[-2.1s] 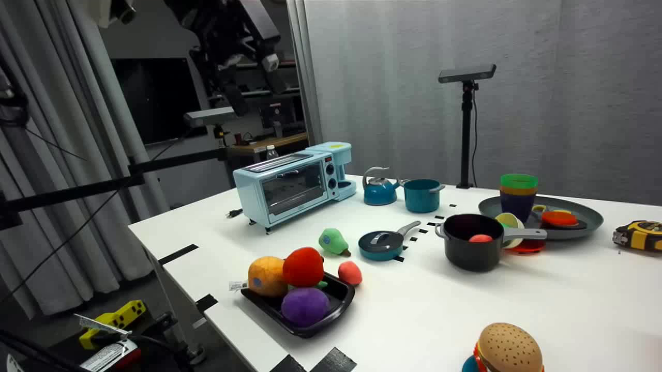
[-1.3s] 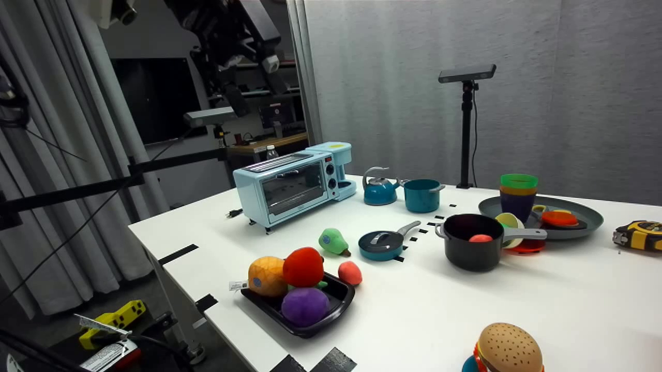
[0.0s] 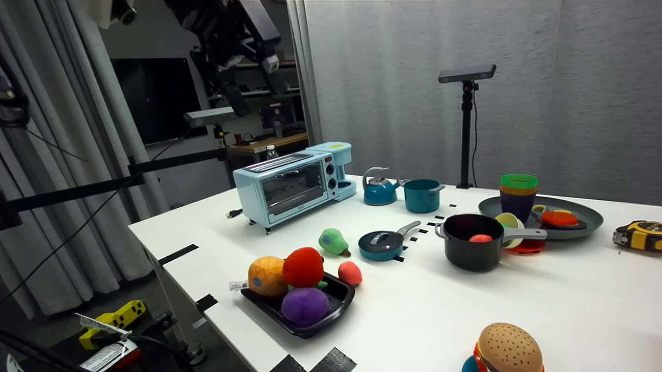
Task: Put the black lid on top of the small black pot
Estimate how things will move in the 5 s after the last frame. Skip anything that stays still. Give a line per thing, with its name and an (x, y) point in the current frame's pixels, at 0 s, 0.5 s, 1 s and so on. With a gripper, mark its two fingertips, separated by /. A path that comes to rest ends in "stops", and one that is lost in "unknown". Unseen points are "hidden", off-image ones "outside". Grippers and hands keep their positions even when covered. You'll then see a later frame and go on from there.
gripper: (279, 92)/(247, 114) (279, 92)/(247, 114) (279, 92)/(247, 114) (266, 117)/(233, 128) (288, 152)/(256, 154) (290, 151)/(258, 154) (290, 154)/(258, 155) (312, 171)/(282, 171) (331, 183)/(302, 181) (353, 199)/(324, 198) (359, 203)/(330, 202)

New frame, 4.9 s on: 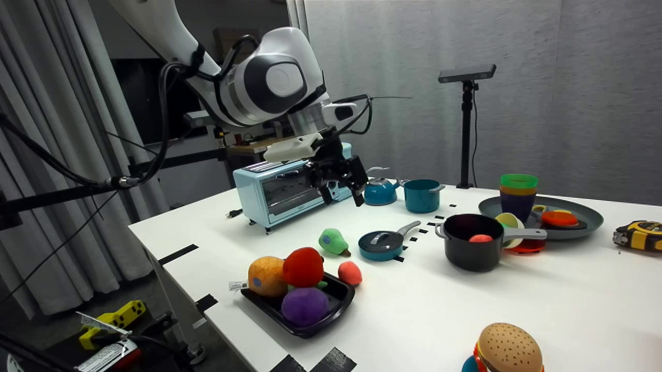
black translucent lid: (381, 241) (381, 241) (381, 241) (381, 241) (381, 241) (381, 241) (381, 241) (382, 241) (383, 240) (388, 232) (397, 214)
gripper: (359, 204)/(330, 202) (359, 204)/(330, 203) (370, 210)/(341, 209) (383, 218)/(355, 216) (391, 222)/(363, 220) (394, 229)/(368, 227) (395, 233)/(370, 231) (391, 235)/(379, 233) (389, 234)/(384, 233) (392, 225)/(388, 224) (404, 205)/(399, 205)

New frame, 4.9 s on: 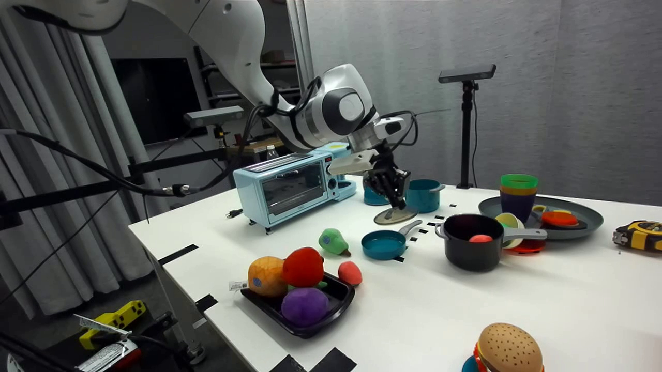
black translucent lid: (395, 215) (412, 208) (431, 213) (452, 216) (463, 218) (472, 219) stops
gripper: (402, 208)/(397, 207) (420, 197)/(415, 197) (438, 206)/(432, 205) (461, 209)/(455, 208) (480, 211)/(474, 209) (485, 213)/(479, 211) (489, 213)/(479, 210) (497, 209)/(470, 204) (492, 190)/(462, 187) (464, 166)/(435, 166) (429, 153)/(401, 155)

